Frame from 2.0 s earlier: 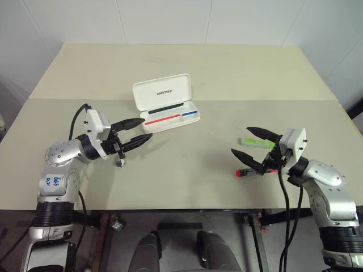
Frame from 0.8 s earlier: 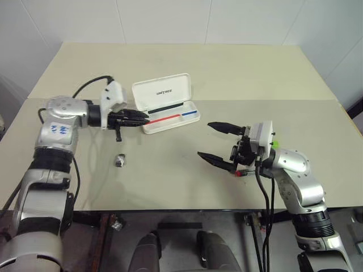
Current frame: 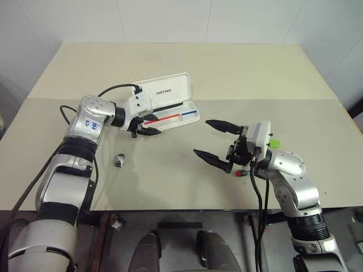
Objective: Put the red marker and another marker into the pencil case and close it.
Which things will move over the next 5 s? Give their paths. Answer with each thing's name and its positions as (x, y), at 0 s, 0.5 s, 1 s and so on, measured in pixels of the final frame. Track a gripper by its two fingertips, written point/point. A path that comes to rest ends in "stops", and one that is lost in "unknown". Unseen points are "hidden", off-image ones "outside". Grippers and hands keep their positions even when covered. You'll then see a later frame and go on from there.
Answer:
white pencil case: (166, 103) (166, 103) (164, 103) (179, 121) (189, 137) (190, 134) (190, 134) (190, 134) (190, 134) (188, 134) (185, 135)
red and black marker: (258, 171) (258, 171) (258, 171) (258, 171) (258, 169) (258, 169) (258, 169) (258, 169) (258, 169) (255, 169) (238, 153)
left gripper: (159, 119)/(162, 132) (158, 126)/(162, 140) (157, 130)/(159, 134) (163, 146)/(165, 151) (170, 162)/(171, 167) (173, 158)/(174, 164) (174, 154)/(172, 176) (161, 133)/(159, 162) (144, 139)/(142, 169) (140, 135)/(140, 165) (133, 134)/(134, 164)
right gripper: (205, 121)/(193, 150) (208, 123)/(196, 152) (210, 121)/(199, 151) (229, 125)/(217, 153) (247, 138)/(234, 164) (247, 135)/(233, 160) (243, 136)/(229, 161) (248, 142)/(246, 169) (252, 157)/(255, 180) (251, 165)/(253, 173) (234, 150)/(235, 158)

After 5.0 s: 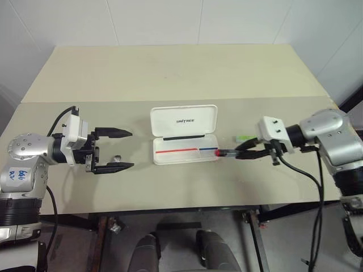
white pencil case: (185, 135) (185, 135) (184, 135) (184, 135) (185, 135) (181, 135) (176, 135) (175, 135) (178, 135) stops
red and black marker: (238, 153) (196, 147) (185, 144) (184, 142) (186, 143) (182, 143) (178, 143) (177, 142) (179, 143) stops
green highlighter: (254, 140) (254, 140) (252, 139) (252, 139) (255, 140) (251, 138) (246, 137) (243, 137) (230, 124) (191, 150) (171, 158)
small black and white eraser: (116, 162) (116, 162) (114, 163) (114, 163) (116, 163) (112, 164) (108, 165) (108, 165) (109, 165) stops
left gripper: (133, 134)/(134, 164) (131, 137)/(134, 166) (129, 137)/(134, 167) (131, 132)/(136, 162) (138, 133)/(141, 163) (155, 129)/(157, 160) (169, 126)/(170, 159) (168, 128)/(169, 160) (146, 142)/(147, 170) (138, 145)/(141, 173) (135, 150)/(138, 177)
right gripper: (234, 150)/(235, 158) (192, 144)/(194, 151) (181, 139)/(183, 146) (170, 122)/(179, 140) (221, 118)/(224, 143) (242, 126)/(243, 145) (257, 136)/(256, 146) (255, 134)/(254, 144) (242, 122)/(242, 133) (204, 145)/(207, 156) (183, 151)/(186, 162)

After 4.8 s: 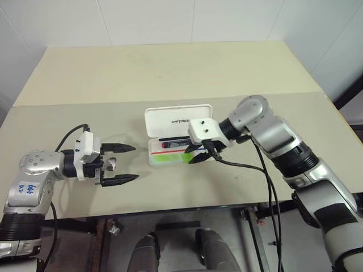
white pencil case: (180, 135) (180, 135) (180, 135) (180, 135) (180, 135) (181, 136) (184, 136) (185, 136) stops
small black and white eraser: (112, 164) (111, 165) (111, 165) (111, 165) (111, 165) (112, 164) (115, 163) (116, 163) (120, 157) (125, 151) (147, 146)
left gripper: (136, 148)/(139, 176) (132, 153)/(136, 179) (132, 153)/(136, 180) (132, 152)/(136, 179) (122, 147)/(134, 169) (107, 148)/(128, 162) (94, 162)/(120, 165) (108, 157)/(130, 162) (117, 152)/(132, 157) (125, 147)/(133, 152) (149, 143)/(151, 149)
right gripper: (184, 152)/(188, 163) (180, 149)/(184, 160) (182, 148)/(186, 159) (177, 136)/(184, 157) (184, 124)/(192, 153) (200, 117)/(207, 149) (218, 126)/(222, 157) (221, 129)/(224, 162) (223, 125)/(225, 157) (225, 122)/(225, 153) (234, 123)/(232, 153)

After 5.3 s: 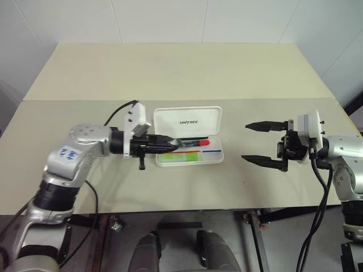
white pencil case: (189, 136) (189, 136) (189, 136) (189, 136) (189, 136) (189, 136) (189, 136) (189, 136) (189, 136) (191, 142) (192, 150)
small black and white eraser: (175, 143) (204, 145) (214, 150) (215, 151) (212, 153) (212, 153) (212, 153) (212, 153) (212, 153) (212, 153) hidden
left gripper: (176, 141)/(178, 147) (203, 141)/(206, 148) (213, 146)/(216, 154) (217, 144)/(220, 156) (212, 130)/(215, 152) (168, 117)/(171, 140) (134, 119)/(137, 129) (135, 114)/(136, 116) (150, 106)/(151, 108) (167, 117)/(168, 119) (183, 150)/(184, 152)
right gripper: (245, 126)/(241, 156) (254, 132)/(247, 161) (254, 134)/(245, 163) (253, 134)/(244, 163) (251, 129)/(242, 159) (242, 116)/(235, 148) (235, 113)/(231, 145) (231, 109)/(227, 140) (231, 113)/(226, 144) (234, 112)/(228, 143) (234, 114)/(228, 145)

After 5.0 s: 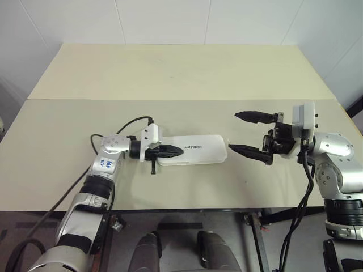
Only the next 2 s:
left gripper: (183, 150)/(184, 152) (188, 152)/(189, 155) (152, 132)/(157, 141) (119, 128)/(132, 148) (113, 120)/(129, 142)
right gripper: (234, 114)/(228, 145) (234, 120)/(227, 150) (234, 121)/(228, 150) (238, 123)/(231, 151) (239, 123)/(232, 150)

